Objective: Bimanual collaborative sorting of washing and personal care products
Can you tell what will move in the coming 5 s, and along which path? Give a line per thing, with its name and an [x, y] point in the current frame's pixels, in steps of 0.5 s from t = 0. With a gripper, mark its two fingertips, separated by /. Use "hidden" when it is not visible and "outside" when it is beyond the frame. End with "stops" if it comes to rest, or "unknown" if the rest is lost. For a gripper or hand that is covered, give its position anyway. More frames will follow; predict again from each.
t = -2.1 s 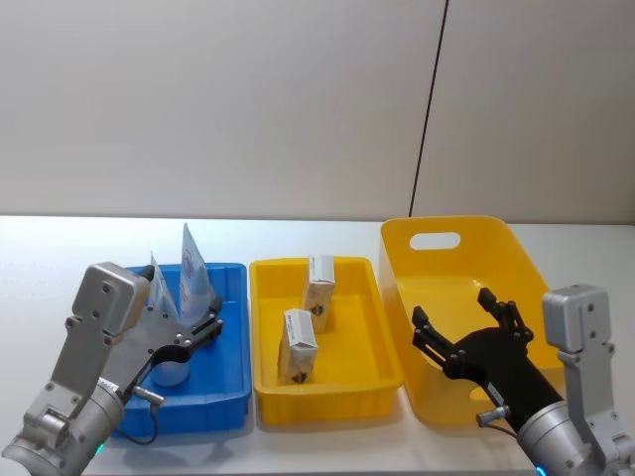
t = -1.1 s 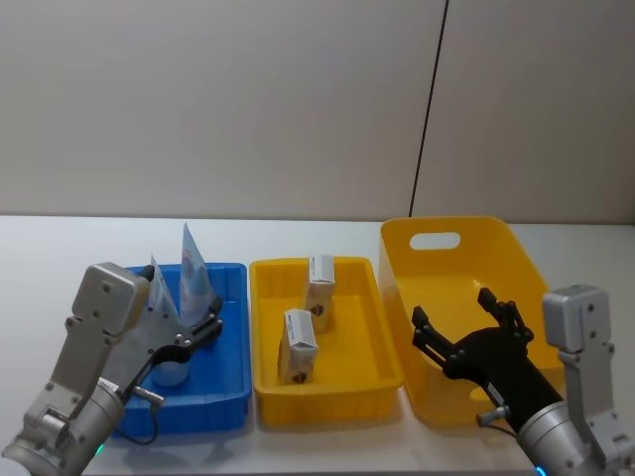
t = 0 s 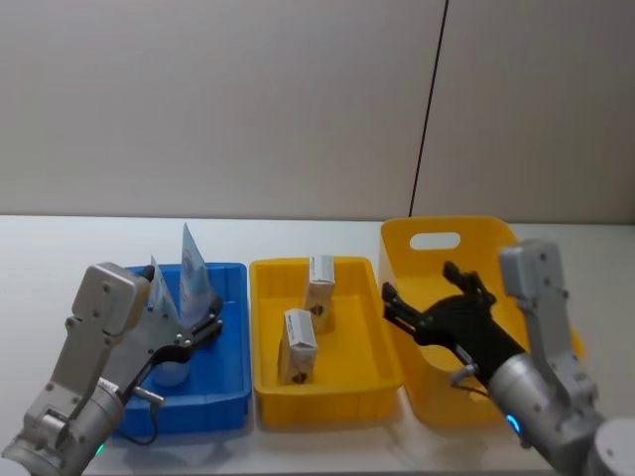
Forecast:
robot's right gripper: [382, 286]/[441, 264] [334, 279]/[388, 257] [290, 298]/[344, 277] [283, 307]/[339, 288] [281, 323]/[337, 304] [271, 343]/[326, 325] [260, 355]/[315, 338] [264, 347]/[319, 329] [269, 340]/[317, 325] [284, 334]/[305, 327] [289, 332]/[301, 328]

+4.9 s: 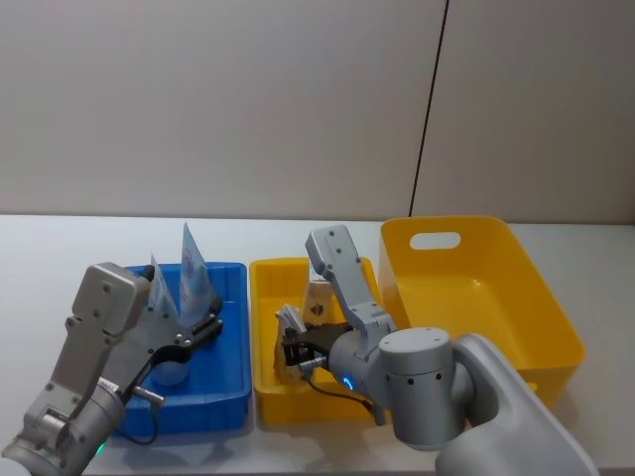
white and yellow soap box: [292, 345] [292, 344] [291, 327] [298, 266] [357, 197] [399, 174] [430, 181] [461, 187] [457, 226] [450, 281] [442, 324]
robot's right gripper: [289, 332]/[301, 328] [289, 332]/[300, 328] [288, 312]/[299, 308] [285, 238]/[296, 234] [341, 156]/[352, 151] [427, 155]/[438, 149] [456, 163]/[467, 158] [462, 167]/[473, 161] [457, 206]/[467, 201] [452, 229]/[470, 219] [439, 241]/[483, 218]

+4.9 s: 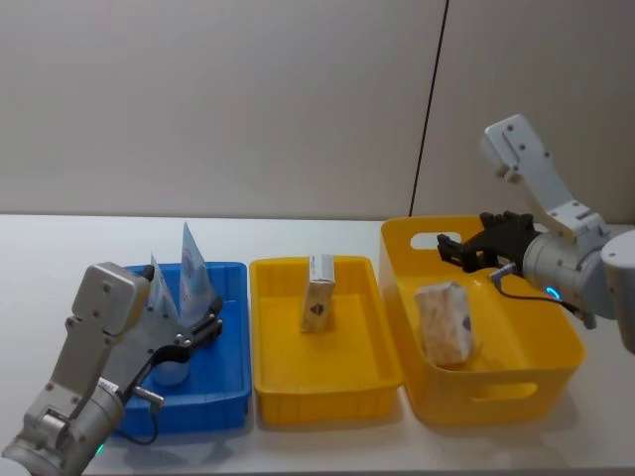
white and yellow soap box: [444, 324] [432, 324] [427, 324] stops
light blue and white tube: [166, 327] [166, 327] [166, 327] [166, 327] [166, 327] [166, 327] [166, 327] [162, 322] [161, 322] [159, 320] [158, 317]
robot's left gripper: [153, 270]/[217, 302] [135, 276]/[201, 303] [126, 288]/[191, 308] [142, 301]/[203, 322] [146, 303]/[205, 324] [141, 296]/[199, 317] [142, 294]/[189, 310] [153, 298]/[174, 305] [155, 299]/[171, 304] stops

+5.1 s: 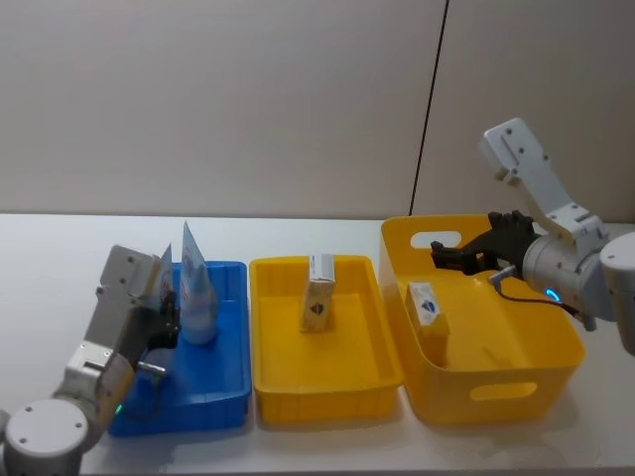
light blue and white tube: [158, 316] [113, 269] [84, 200] [127, 151] [174, 142] [201, 141] [207, 146] [209, 151] [211, 157] stops
robot's left gripper: [153, 290]/[169, 296] [104, 241]/[122, 248] [74, 167]/[95, 177] [127, 120]/[148, 131] [177, 111]/[197, 123] [199, 116]/[218, 127] [204, 121]/[223, 132] [205, 125]/[224, 136] [207, 133]/[227, 144] [213, 136]/[232, 148] [216, 138]/[236, 150]
robot's right gripper: [434, 247]/[488, 217] [434, 247]/[488, 217] [421, 243]/[473, 209] [383, 239]/[430, 198] [363, 247]/[406, 201] [322, 251]/[362, 200] [279, 260]/[314, 202] [273, 259]/[307, 199] [252, 243]/[288, 183] [222, 240]/[259, 180] [192, 234]/[230, 173]

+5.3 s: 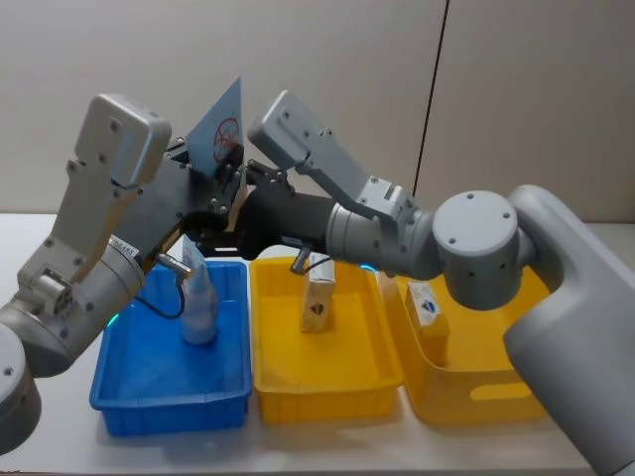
light blue and white tube: [215, 161] [215, 161] [215, 162] [214, 162] [211, 162] [244, 163] [301, 164] [380, 171] [451, 199] [476, 234] [482, 231]
robot's left gripper: [216, 138]/[236, 150] [216, 138]/[235, 151] [216, 139]/[235, 151] [216, 137]/[237, 151] [201, 126]/[255, 159] [191, 121]/[263, 166] stops
robot's right gripper: [183, 230]/[218, 174] [182, 217]/[204, 182] [183, 214]/[201, 185] [183, 214]/[201, 187] [185, 212]/[199, 189] [215, 208]/[227, 190] [289, 202]/[301, 188] [375, 205]/[388, 194] [444, 236]/[457, 227] [473, 268]/[485, 260] [490, 280]/[501, 272]

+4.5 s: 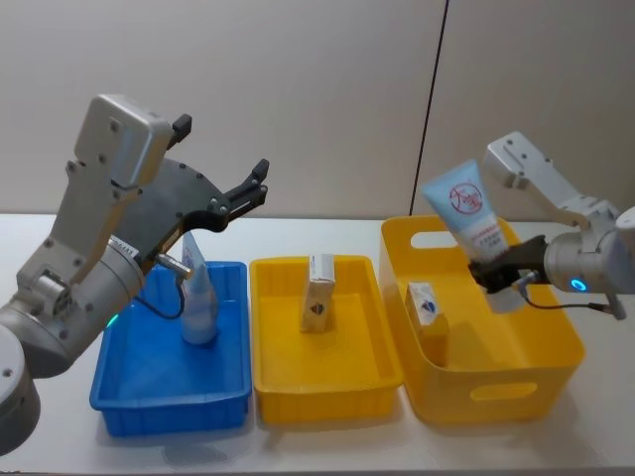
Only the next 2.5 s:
light blue and white tube: [476, 234] [482, 231] [489, 227] [490, 224] [467, 324] [470, 328]
robot's right gripper: [473, 268]/[485, 260] [490, 280]/[501, 272] [494, 262]/[505, 254] [492, 258]/[504, 249] [481, 265]/[512, 240] [477, 268]/[518, 235]

